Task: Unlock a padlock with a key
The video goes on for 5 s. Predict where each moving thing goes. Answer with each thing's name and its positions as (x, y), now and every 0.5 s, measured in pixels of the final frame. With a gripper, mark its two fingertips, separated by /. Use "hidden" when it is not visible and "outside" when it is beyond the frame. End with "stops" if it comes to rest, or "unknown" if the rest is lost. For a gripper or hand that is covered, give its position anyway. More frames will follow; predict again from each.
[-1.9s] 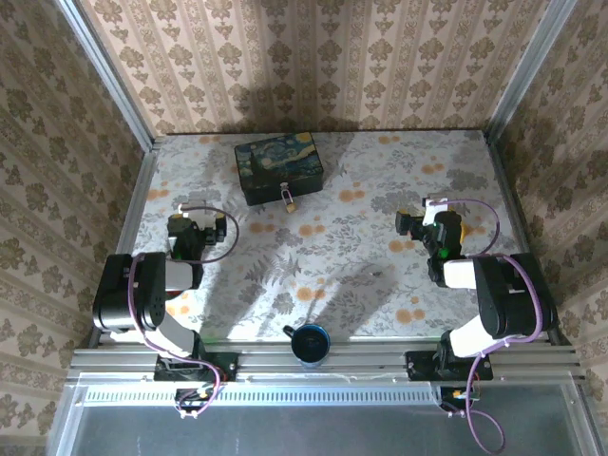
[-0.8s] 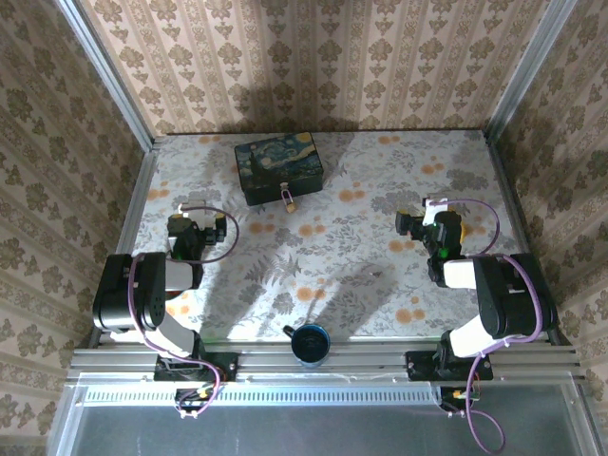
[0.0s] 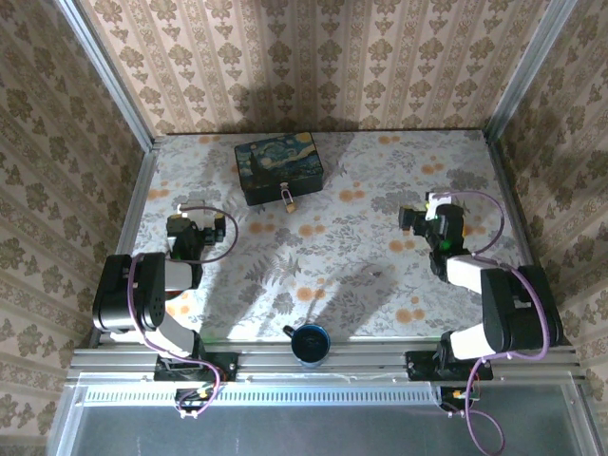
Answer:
robot's left gripper: (186, 214)/(218, 214) (177, 206)/(213, 204) (184, 215)/(221, 210) (190, 226)/(226, 222) stops
robot's right gripper: (411, 206)/(445, 207) (418, 206)/(453, 212) (400, 235)/(436, 242) (394, 260)/(422, 266) (385, 271)/(407, 274) (380, 275)/(399, 277) (378, 273)/(397, 277) (378, 274)/(395, 278) (378, 273)/(392, 277) (380, 274)/(390, 276) (379, 270)/(379, 270)

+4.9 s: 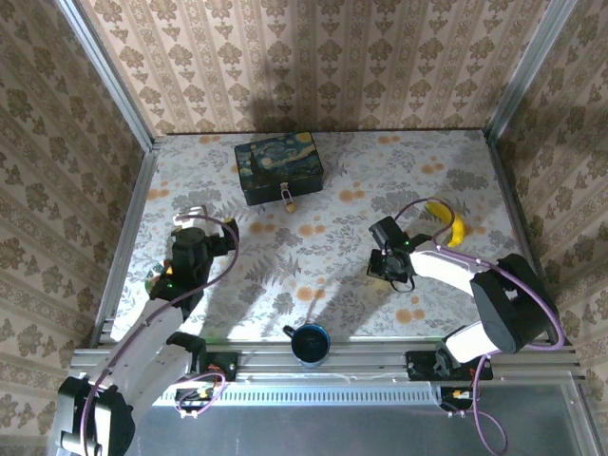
small silver key: hidden hidden hidden (342, 251) (337, 248) (332, 247) (330, 246) (326, 247) (322, 245) (321, 242) (322, 241)
robot's left gripper: (193, 225)/(228, 219) (198, 224)/(233, 219) (211, 224)/(244, 219) (242, 233)/(271, 231) (261, 232)/(283, 232) (272, 233)/(291, 235) (288, 241)/(302, 243) (289, 232)/(302, 236) (271, 220)/(285, 228) (273, 220)/(286, 231) (278, 221)/(290, 232)
robot's right gripper: (380, 270)/(381, 270) (377, 262)/(377, 262) (365, 253)/(365, 253) (346, 250)/(346, 250) (341, 248)/(341, 248) (339, 248)/(339, 248) (338, 246)/(338, 246) (330, 249)/(330, 249) (328, 246)/(328, 246) (325, 242)/(325, 242) (328, 239)/(328, 239)

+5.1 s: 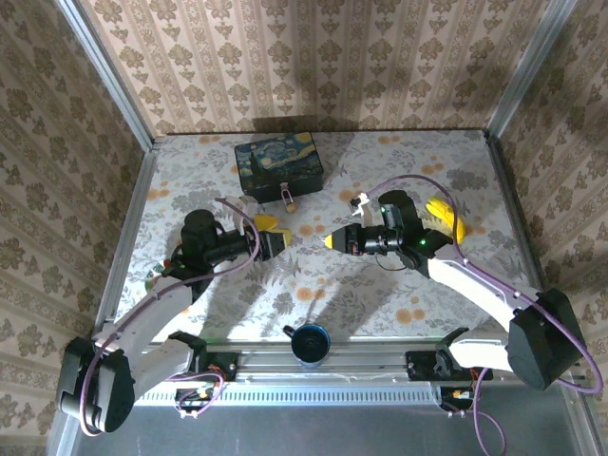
small silver key: (323, 240) (321, 240) (319, 240) (318, 240) (317, 240) (311, 240) (303, 238) (294, 234) (283, 232) (277, 231) (275, 232)
robot's left gripper: (279, 221)/(291, 233) (292, 231)/(302, 244) (306, 234)/(313, 242) (313, 235)/(315, 238) (313, 236)/(313, 237) (307, 240)/(308, 240) (299, 237)/(299, 237) (292, 231)/(292, 231) (280, 232)/(280, 232) (272, 228)/(273, 228) (271, 229)/(271, 228)
robot's right gripper: (327, 240)/(327, 240) (325, 241)/(325, 241) (324, 240)/(324, 240) (323, 241)/(323, 241) (322, 241)/(322, 241) (319, 241)/(323, 241) (321, 239)/(329, 239) (322, 245)/(334, 241) (314, 248)/(328, 240) (309, 245)/(323, 234) (304, 246)/(317, 234)

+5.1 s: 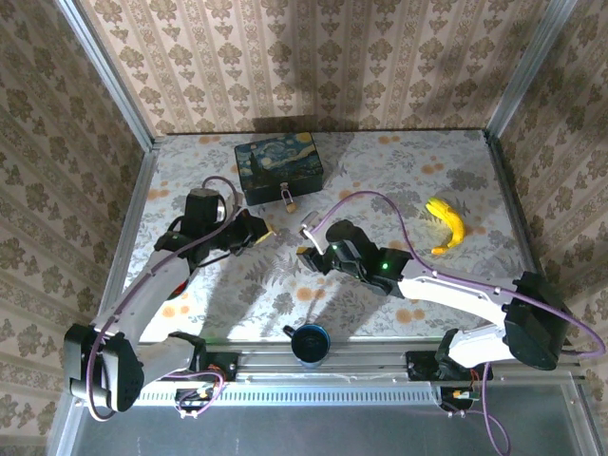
small silver key: (275, 233) (275, 237) hidden hidden hidden (300, 237) (305, 240) (304, 249) stops
robot's left gripper: (272, 230)/(272, 229) (274, 234)/(275, 234) (275, 239)/(276, 239) (276, 240)/(276, 239) (269, 243)/(279, 227) (250, 226)/(268, 208) (254, 222)/(274, 222) (272, 224)/(285, 236) (297, 236)/(304, 248) (301, 240)/(305, 250) (303, 244)/(306, 251)
robot's right gripper: (302, 246)/(314, 233) (284, 253)/(294, 237) (277, 242)/(285, 229) (280, 238)/(280, 238) (285, 236)/(285, 236) (305, 227)/(305, 227) (307, 239)/(307, 239) (305, 249)/(305, 249) (308, 255)/(308, 255) stops

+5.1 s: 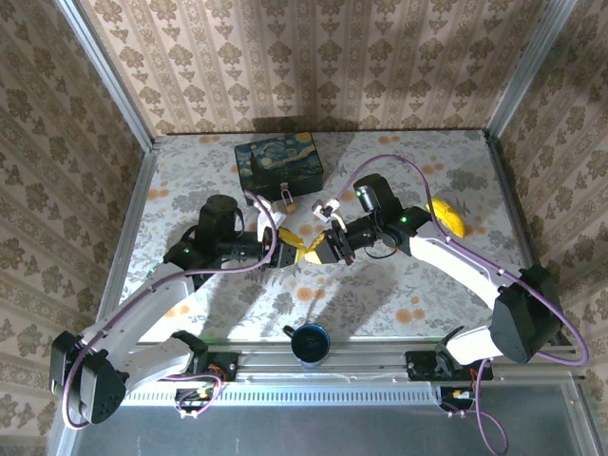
small silver key: (303, 253) (303, 250) (301, 239) (290, 228) (287, 223) (283, 218) (281, 215) (280, 213) stops
robot's left gripper: (304, 245)/(306, 251) (307, 248)/(307, 248) (301, 237)/(301, 237) (288, 223)/(288, 223) (280, 216)/(281, 216) (278, 211)/(278, 211) (276, 209)/(276, 209) (276, 208)/(276, 208) stops
robot's right gripper: (306, 255)/(306, 255) (306, 252)/(306, 252) (304, 243)/(309, 232) (313, 228)/(324, 218) (302, 222)/(312, 216) (297, 216)/(305, 214) (294, 217)/(303, 216) (290, 219)/(298, 217) (286, 221)/(294, 219) (285, 221)/(293, 219) (281, 216)/(286, 214)

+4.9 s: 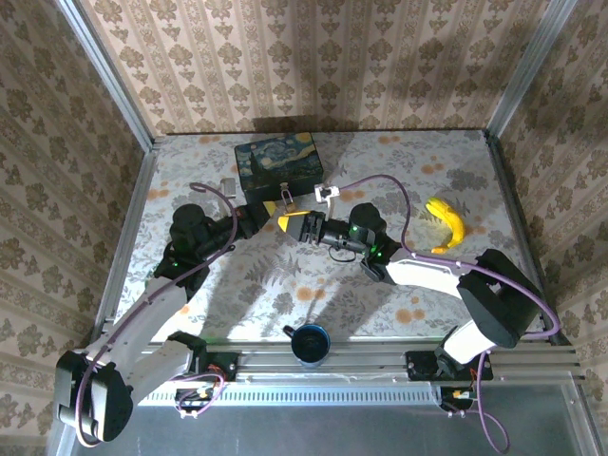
small silver key: (278, 210) (279, 209) (279, 211) (283, 215) (293, 219) (302, 222) (306, 224) (311, 226) (311, 225) (312, 221) (314, 215)
robot's left gripper: (274, 205)/(275, 204) (274, 203)/(275, 203) (273, 204)/(274, 204) (265, 206)/(275, 201) (253, 209)/(269, 204) (256, 215)/(278, 214) (269, 214)/(289, 215) (278, 223)/(297, 227) (291, 226)/(304, 231) (284, 232)/(298, 246) (291, 226)/(308, 247)
robot's right gripper: (281, 216)/(286, 214) (281, 211)/(283, 210) (284, 212)/(284, 212) (289, 212)/(289, 212) (298, 215)/(298, 215) (308, 218)/(308, 218) (314, 224)/(314, 224) (316, 223)/(316, 223) (313, 224)/(313, 224) (320, 216)/(320, 216) (320, 214)/(320, 214)

